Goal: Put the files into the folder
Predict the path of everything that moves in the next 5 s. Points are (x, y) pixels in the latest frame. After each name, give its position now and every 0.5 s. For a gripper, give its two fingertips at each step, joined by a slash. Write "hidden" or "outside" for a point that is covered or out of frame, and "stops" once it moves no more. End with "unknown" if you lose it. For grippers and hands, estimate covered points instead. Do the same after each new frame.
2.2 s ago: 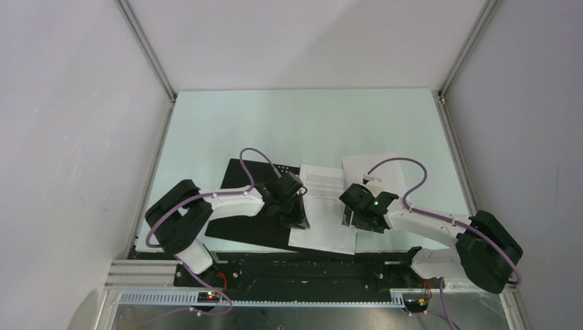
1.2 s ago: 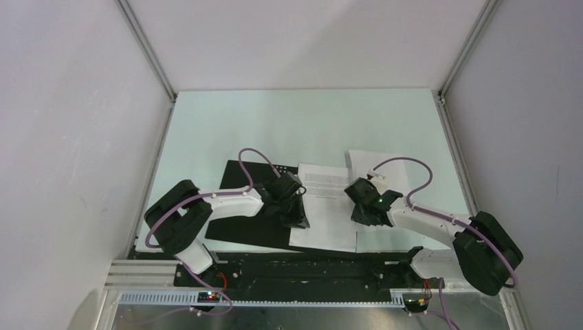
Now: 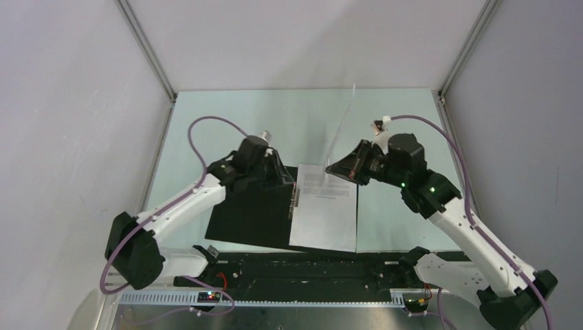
fully printed white sheet: (340, 133) (337, 161) (335, 190) (331, 205) (329, 206) stops
robot's left gripper: (288, 183)/(293, 181) (279, 190)/(284, 188) (277, 198)/(282, 196) (277, 200)/(283, 198) (278, 199)/(284, 198) (278, 201)/(283, 199) (278, 201)/(283, 199) (278, 201)/(283, 199) (272, 197)/(277, 195) (247, 187)/(252, 184) (243, 190)/(248, 187)
robot's right gripper: (328, 169)/(328, 169) (344, 226)/(344, 226) (357, 231)/(357, 231) (357, 240)/(357, 240) (357, 233)/(357, 233) (356, 233)/(356, 233) (352, 234)/(352, 234) (350, 232)/(356, 236) (346, 217)/(359, 223) (295, 190)/(307, 190) (293, 196)/(304, 195)

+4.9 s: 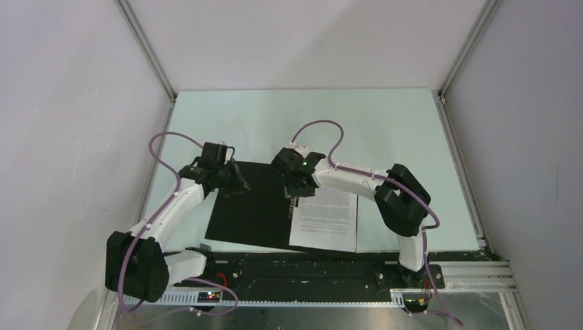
black folder: (288, 206) (288, 206) (289, 206) (298, 203) (303, 201) stops
fully printed white sheet: (324, 207) (324, 207) (325, 203) (337, 199) (343, 197) stops
robot's left gripper: (243, 190)/(248, 187) (243, 192)/(248, 189) (243, 193)/(248, 190) (244, 197)/(249, 194) (253, 213)/(256, 211) stops
robot's right gripper: (292, 195)/(304, 195) (294, 198)/(301, 198) (298, 196)/(299, 196) (310, 192)/(311, 192) (313, 191)/(316, 191) (313, 193)/(318, 193) (314, 192)/(318, 192) (315, 193)/(319, 192) (317, 193)/(317, 193) (316, 195)/(317, 195) (319, 205)/(319, 205)

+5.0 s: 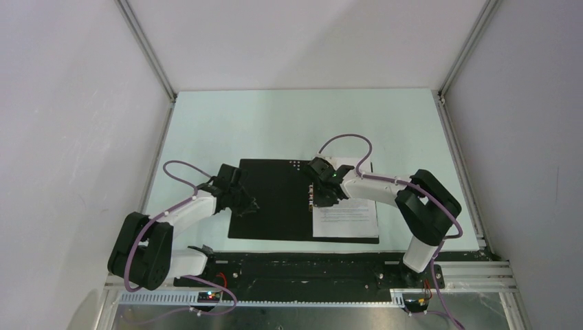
robot's left gripper: (254, 209)/(257, 207) (253, 209)/(257, 206) (281, 180)/(289, 178) (291, 188)/(297, 187) (291, 191)/(297, 190) (273, 187)/(279, 185) (265, 185)/(271, 182) (242, 197)/(248, 192) (237, 201)/(244, 195) (262, 194)/(271, 188) (301, 186)/(309, 182)
robot's right gripper: (319, 205)/(319, 205) (319, 198)/(322, 198) (325, 186)/(330, 188) (337, 170)/(344, 173) (315, 176)/(323, 177) (309, 189)/(316, 188) (307, 190)/(311, 189) (311, 193)/(312, 193) (316, 196)/(317, 196) (315, 200)/(316, 200) (320, 206)/(321, 205)

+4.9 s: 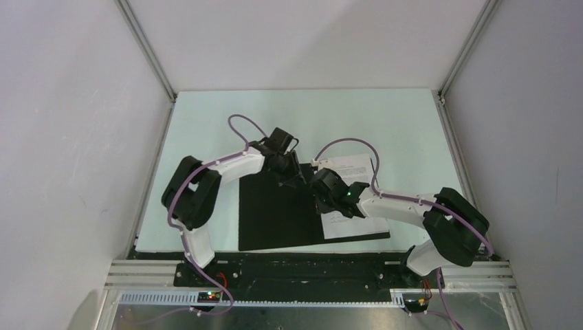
robot's left gripper: (297, 186)/(305, 182) (313, 193)/(319, 191) stops
robot's right gripper: (320, 205)/(321, 205) (321, 206)/(322, 206) (322, 204)/(323, 204) (321, 203)/(322, 203) (321, 204)/(326, 203) (323, 201)/(330, 200) (322, 192)/(330, 192) (318, 194)/(325, 195) stops

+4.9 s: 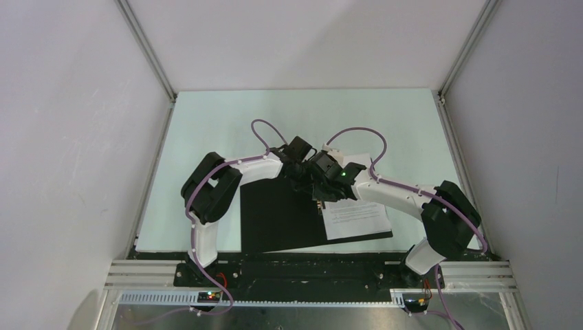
robot's right gripper: (316, 196)/(323, 197) (318, 193)/(324, 194) (319, 194)/(323, 194) (318, 197)/(321, 197) (319, 201)/(320, 202) (320, 205)/(321, 205) (321, 206)/(322, 206) stops

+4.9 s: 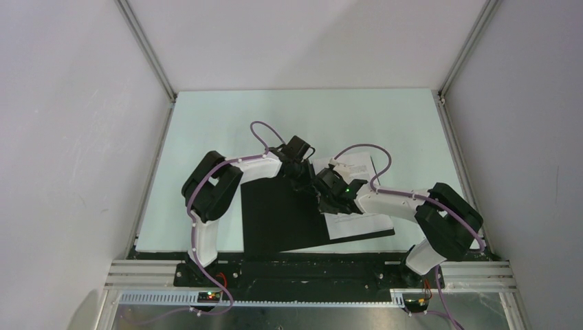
black folder: (312, 203) (312, 203) (312, 203) (312, 203) (313, 205) (313, 207) (314, 209) (320, 199) (327, 188) (328, 184) (315, 188)
fully printed white sheet: (351, 194) (351, 194) (351, 194) (351, 194) (351, 195) (352, 197) (352, 200) (360, 190) (369, 180) (369, 180) (349, 188)
robot's left gripper: (315, 193)/(317, 193) (315, 193)/(318, 192) (282, 168)/(292, 164) (253, 186)/(263, 180) (245, 188)/(256, 182) (242, 190)/(253, 184) (242, 190)/(253, 184) (239, 193)/(257, 185) (248, 196)/(269, 186) (263, 188)/(279, 179) (261, 174)/(277, 166)
robot's right gripper: (324, 208)/(324, 208) (326, 216)/(327, 216) (320, 201)/(325, 201) (318, 201)/(322, 201) (319, 202)/(321, 202) (320, 207)/(322, 207) (321, 210)/(322, 209) (327, 202)/(327, 202) (336, 185)/(336, 185) (338, 181)/(338, 181) (317, 189)/(317, 189)

